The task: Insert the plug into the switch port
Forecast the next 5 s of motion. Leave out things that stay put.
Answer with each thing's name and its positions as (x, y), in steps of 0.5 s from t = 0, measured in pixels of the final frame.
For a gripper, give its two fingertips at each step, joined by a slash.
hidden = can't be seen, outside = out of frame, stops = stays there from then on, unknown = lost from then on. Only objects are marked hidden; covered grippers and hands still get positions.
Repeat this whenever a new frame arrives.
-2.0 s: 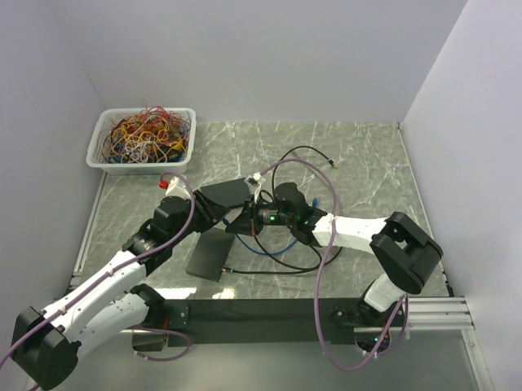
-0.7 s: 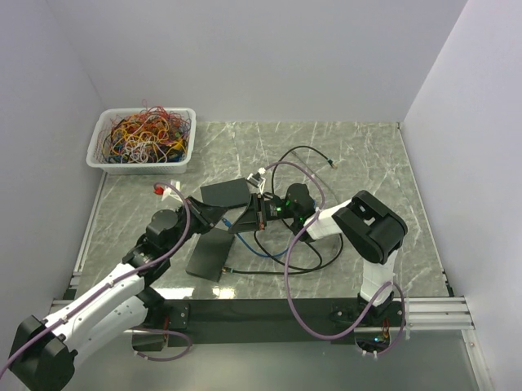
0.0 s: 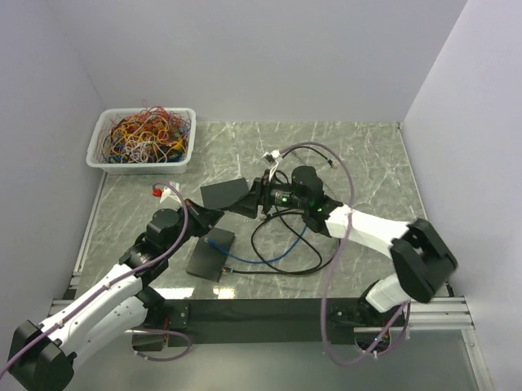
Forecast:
blue ethernet cable: (269, 246) (271, 246) (272, 246) (272, 246) (276, 246) (270, 231) (269, 234) (268, 236) (265, 240) stops
robot's left gripper: (222, 211)/(222, 211) (215, 212)/(215, 212) (197, 213)/(197, 213) (199, 216)/(199, 216) (197, 214)/(203, 210) (208, 205)/(214, 202) (213, 202)/(216, 200) (219, 203)/(219, 202) (214, 211)/(215, 211) stops
robot's right gripper: (228, 208)/(237, 201) (225, 234)/(236, 223) (219, 251)/(228, 240) (218, 247)/(222, 241) (228, 243)/(228, 243) (225, 222)/(225, 222) (222, 225)/(222, 225) (224, 224)/(224, 224) (219, 216)/(229, 205) (221, 231)/(229, 222) (217, 231)/(226, 223)

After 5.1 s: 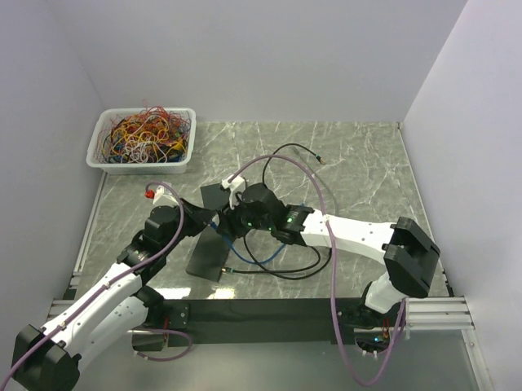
blue ethernet cable: (263, 242) (263, 242) (263, 242) (267, 245) (278, 249) (280, 256) (279, 256) (279, 257) stops
black ethernet cable: (285, 217) (285, 217) (285, 217) (285, 217) (287, 218) (289, 219) (290, 219) (290, 220) (290, 220) (290, 222) (291, 229)
robot's left gripper: (213, 211)/(214, 210) (213, 211)/(214, 210) (213, 211)/(214, 210) (210, 213)/(215, 209) (198, 227)/(215, 215) (197, 231)/(213, 220) (203, 230)/(217, 222) stops
robot's right gripper: (216, 231)/(225, 222) (215, 231)/(221, 225) (213, 229)/(219, 224) (216, 229)/(217, 228) (245, 244)/(246, 243) (240, 261)/(241, 260) (238, 262)/(239, 261) (238, 266)/(239, 265) (238, 265)/(239, 264) (235, 266)/(236, 265) (231, 269)/(232, 268)

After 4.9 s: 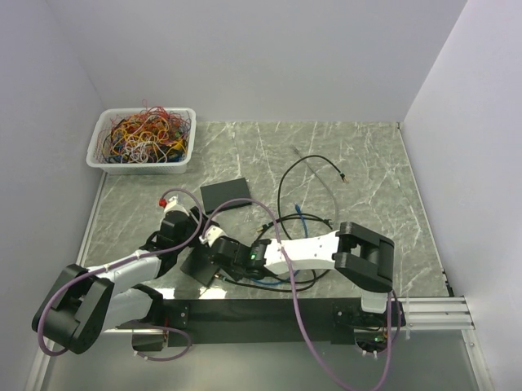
blue ethernet cable: (276, 260) (275, 261) (274, 261) (274, 261) (273, 261) (268, 259) (260, 258) stops
black network switch: (205, 261) (202, 262) (201, 264) (200, 265) (198, 264) (192, 259) (184, 252) (185, 251) (186, 246) (184, 245) (183, 250)
black ethernet cable: (291, 229) (291, 230) (291, 230) (291, 230) (291, 230) (286, 233) (277, 242) (274, 247) (274, 247) (275, 246) (282, 237)
black ethernet cable: (292, 244) (292, 245) (292, 245) (292, 245) (292, 245) (290, 246) (285, 249) stops
robot's left gripper: (205, 231)/(218, 224) (202, 233)/(215, 226) (202, 235)/(214, 228) (201, 236)/(213, 229) (200, 235)/(212, 228) (197, 233)/(209, 225) (198, 226)/(209, 218) (198, 231)/(209, 221) (185, 223)/(204, 209) (171, 230)/(189, 214) (172, 234)/(188, 217)
robot's right gripper: (232, 269)/(233, 268) (230, 269)/(231, 268) (230, 270)/(231, 268) (230, 270)/(231, 269) (228, 268)/(229, 267) (222, 268)/(223, 267) (202, 253)/(203, 251) (194, 262)/(201, 253) (212, 234)/(226, 226) (212, 246)/(225, 239) (200, 246)/(213, 241)

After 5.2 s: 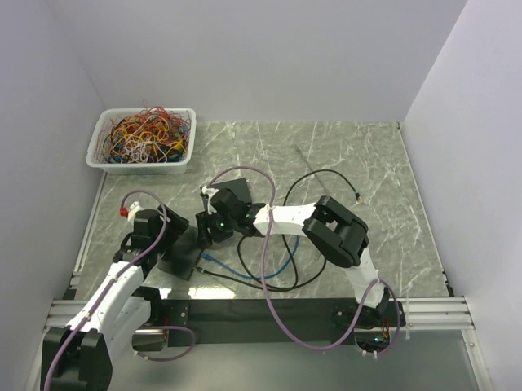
black network switch: (226, 195) (226, 195) (226, 195) (226, 195) (225, 198) (221, 203) stops
robot's left gripper: (171, 238)/(187, 221) (169, 238)/(186, 220) (179, 218)/(195, 201) (195, 202)/(212, 188) (207, 207)/(225, 195) (210, 222)/(228, 210) (207, 223)/(226, 211) (210, 217)/(229, 205) (231, 217)/(249, 208) (244, 223)/(259, 214) (251, 225)/(265, 215)
robot's right gripper: (197, 246)/(209, 240) (195, 247)/(208, 241) (222, 206)/(237, 201) (247, 190)/(261, 190) (235, 191)/(248, 191) (223, 190)/(235, 189) (224, 191)/(239, 186) (243, 190)/(259, 186) (266, 212)/(283, 210) (279, 215)/(297, 215) (278, 215)/(296, 215)

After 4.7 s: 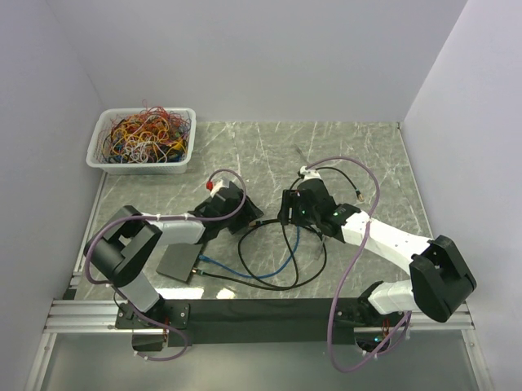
black ethernet cable: (284, 232) (284, 232) (284, 232) (284, 232) (284, 232) (284, 232) (284, 232) (284, 234) (283, 237) (281, 247) (282, 257)
black ethernet cable: (282, 251) (287, 252) (288, 252) (289, 252) (290, 251) (290, 251) (290, 251) (286, 255) (272, 256) (263, 259) (258, 261)
grey ethernet cable: (324, 201) (324, 201) (324, 201) (324, 201) (324, 201) (324, 201) (324, 201) (323, 202) (318, 209) (316, 215) (315, 218)
robot's left gripper: (248, 223)/(262, 213) (250, 229)/(264, 219) (250, 231)/(264, 220) (257, 226)/(265, 220) (263, 220)/(263, 220) (244, 216)/(248, 213) (230, 223)/(234, 220) (228, 227)/(231, 224) (227, 226)/(230, 224) (242, 206)/(246, 205) (242, 204)/(245, 203)
robot's right gripper: (279, 216)/(297, 215) (277, 215)/(295, 215) (271, 223)/(288, 222) (268, 224)/(283, 224) (278, 220)/(294, 220) (267, 208)/(280, 206) (266, 219)/(281, 215) (266, 224)/(278, 220) (270, 221)/(273, 220) (255, 212)/(257, 210) (251, 213)/(252, 211)

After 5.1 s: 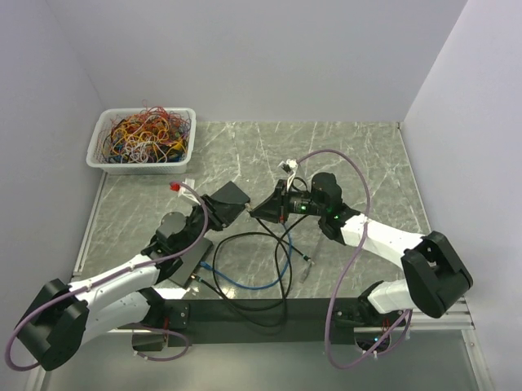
black ethernet cable: (258, 261) (256, 263) (255, 263) (255, 265) (255, 265) (256, 268) (256, 270) (256, 270) (262, 277) (267, 284) (272, 285)
robot's left gripper: (241, 205)/(244, 204) (237, 207)/(241, 207) (233, 205)/(237, 206) (237, 208)/(241, 209) (243, 208)/(244, 208) (240, 205)/(241, 205) (239, 208)/(240, 207) (238, 207)/(239, 206) (225, 201)/(236, 197) (227, 197)/(233, 195) (230, 200)/(234, 199)
robot's right gripper: (250, 213)/(251, 212) (247, 216)/(247, 215) (244, 215)/(245, 214) (241, 220)/(241, 219) (240, 220)/(240, 219) (237, 220)/(242, 215) (237, 223)/(240, 219) (236, 222)/(237, 221) (237, 219)/(238, 218) (233, 226)/(233, 226) (232, 225)/(232, 225)

